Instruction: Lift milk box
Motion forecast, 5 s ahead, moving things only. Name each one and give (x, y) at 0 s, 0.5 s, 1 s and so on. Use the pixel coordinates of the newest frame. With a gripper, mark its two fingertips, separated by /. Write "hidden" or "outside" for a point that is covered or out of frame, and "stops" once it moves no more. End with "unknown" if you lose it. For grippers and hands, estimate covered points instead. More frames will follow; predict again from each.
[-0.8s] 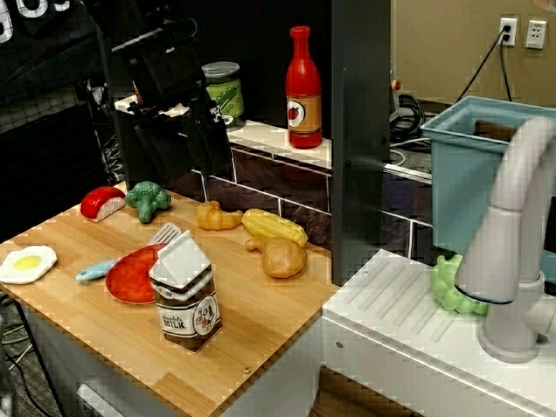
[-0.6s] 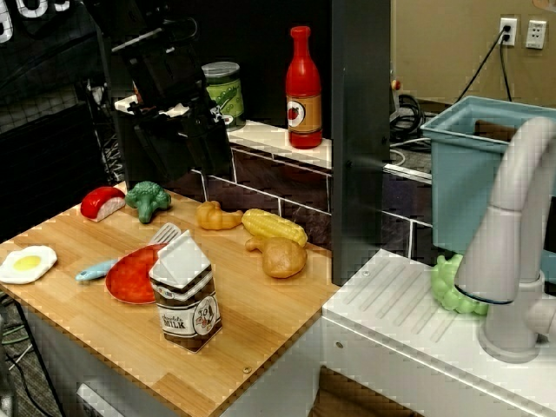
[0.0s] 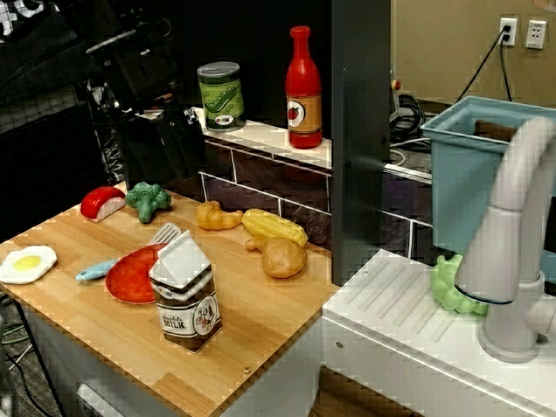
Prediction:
black robot gripper: (152, 177)/(191, 174) (153, 209)/(187, 213) (169, 229)/(204, 239) (183, 236)/(220, 247) (179, 228)/(216, 236) (172, 217)/(208, 222) (169, 223)/(205, 228) (171, 249)/(208, 259) (174, 255)/(212, 266) (172, 259)/(211, 272) (172, 260)/(211, 274)

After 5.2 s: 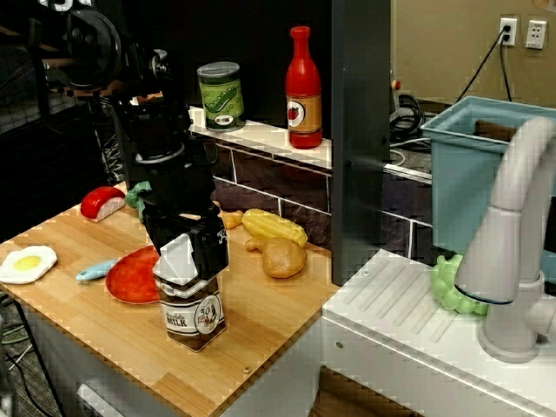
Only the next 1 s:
chocolate milk carton: (189, 295) (194, 279) (211, 203)
black robot gripper: (172, 261)/(211, 275) (173, 244)/(213, 257) (185, 166)/(226, 175)

